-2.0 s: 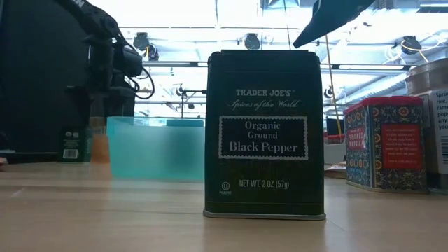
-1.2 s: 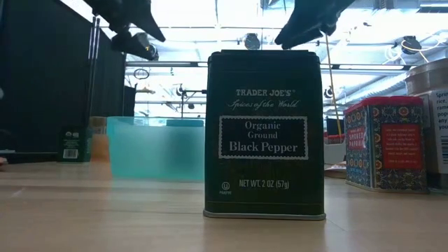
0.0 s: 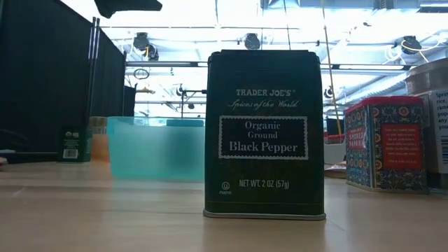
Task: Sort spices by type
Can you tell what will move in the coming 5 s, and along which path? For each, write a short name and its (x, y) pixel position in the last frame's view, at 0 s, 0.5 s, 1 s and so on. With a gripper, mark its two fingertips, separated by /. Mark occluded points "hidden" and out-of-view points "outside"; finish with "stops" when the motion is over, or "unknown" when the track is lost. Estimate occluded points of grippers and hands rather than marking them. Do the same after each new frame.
dark green black pepper tin: (265, 134) (265, 134) (265, 134) (265, 134) (263, 95) (261, 29) (226, 43) (213, 63) (238, 87) (262, 106) (271, 121)
robot's left gripper: (164, 8)/outside outside (158, 0)/outside (160, 5)/outside (160, 7)/outside (160, 7)/outside (161, 5)/outside (158, 0)/outside outside outside (154, 2)/outside
robot's right gripper: outside outside/(269, 29) (278, 50)/(266, 88) (265, 92)/(254, 124) (257, 103)/(252, 115) (258, 11)/(253, 35) (230, 4)/(227, 15) (213, 60)/(210, 65) (242, 78)/(241, 83) (257, 86)/(255, 91) (269, 112)/(266, 114)

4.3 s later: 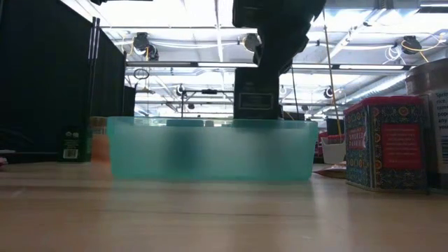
dark green black pepper tin: (256, 98) (271, 119) (272, 125) (270, 131) (269, 137) (267, 143) stops
robot's left gripper: outside (154, 2)/outside (154, 2)/outside (154, 2)/outside (154, 2)/outside (154, 2)/outside (144, 22)/outside (153, 12)/outside (155, 12)/outside (164, 19)/outside (164, 21)/outside
robot's right gripper: (254, 87)/(253, 92) (269, 108)/(267, 110) (269, 112)/(266, 115) (266, 111)/(263, 113) (266, 116)/(262, 119) (265, 90)/(262, 94) (282, 14)/(278, 22) (298, 5)/(297, 13) (350, 57)/(353, 58) (341, 71)/(343, 70) (357, 129)/(364, 133)

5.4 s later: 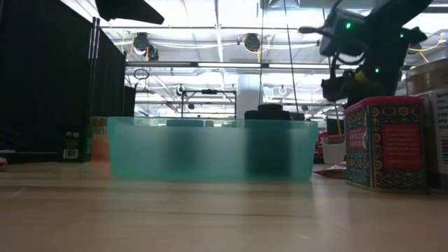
small reddish spice packet: (341, 170) (339, 170) (345, 162) (335, 165) (334, 166) (334, 166) (335, 167) hidden hidden hidden hidden
robot's left gripper: (166, 22)/outside (166, 24)/(171, 0) (167, 22)/outside (191, 3)/outside (199, 11)/outside (196, 15)/outside (198, 19)/outside (199, 26)/(207, 1) (197, 30)/(204, 8) (194, 35)/(200, 16) (194, 34)/(200, 15)
robot's right gripper: (349, 153)/(356, 154) (348, 174)/(350, 172) (341, 154)/(341, 154) (318, 66)/(318, 66) (321, 90)/(321, 90) (336, 146)/(336, 146) (345, 171)/(345, 171) (362, 141)/(362, 141) (360, 143)/(370, 142) (354, 166)/(366, 165) (356, 169)/(359, 169)

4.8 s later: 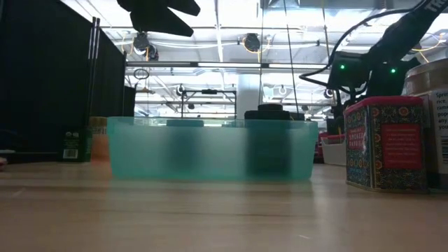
small reddish spice packet: hidden hidden hidden (291, 18) (284, 17) (272, 14) (272, 14) (273, 14) (274, 16) (272, 22) (267, 43)
robot's left gripper: (194, 34)/(200, 15) (194, 35)/(201, 15) (203, 25)/outside (210, 33)/(220, 8) (228, 7)/outside (238, 21)/outside (253, 26)/outside (258, 22)/(270, 2) (262, 15)/(265, 10) (260, 24)/(260, 23) (256, 42)/(256, 41)
robot's right gripper: (357, 170)/(365, 170) (356, 167)/(356, 167) (312, 90)/(312, 90) (292, 33)/(292, 33) (272, 7)/(272, 7) outside outside outside outside outside outside

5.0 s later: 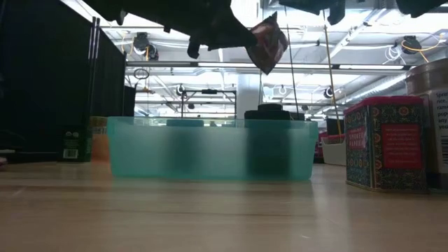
small reddish spice packet: (267, 43) (239, 61) (219, 96) (221, 108) (221, 115) (222, 120) (225, 118) (227, 117) hidden hidden hidden
robot's left gripper: (256, 42)/(256, 41) (236, 54)/(236, 54) (212, 92)/(213, 92) (218, 101)/(218, 101) (215, 114)/(216, 114) (217, 113)/(218, 112) (221, 108)/(222, 108) (221, 108)/(222, 107) (219, 109)/(224, 106) (225, 74)/(230, 70) (191, 38)/(194, 30)
robot's right gripper: outside outside/(298, 2) outside/(300, 2) (294, 1)/(300, 5) (294, 2)/(299, 6) (294, 3)/(299, 6) (294, 3)/(300, 6) (294, 3)/(300, 6) (294, 3)/(300, 6) (294, 6)/(299, 8) outside

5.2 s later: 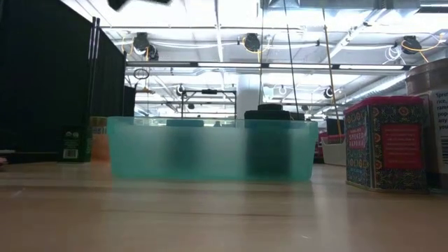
robot's left gripper: (172, 4)/outside outside outside outside outside outside outside outside outside outside outside
robot's right gripper: outside outside outside outside/(415, 7) (354, 6)/(354, 10) outside outside outside outside stops

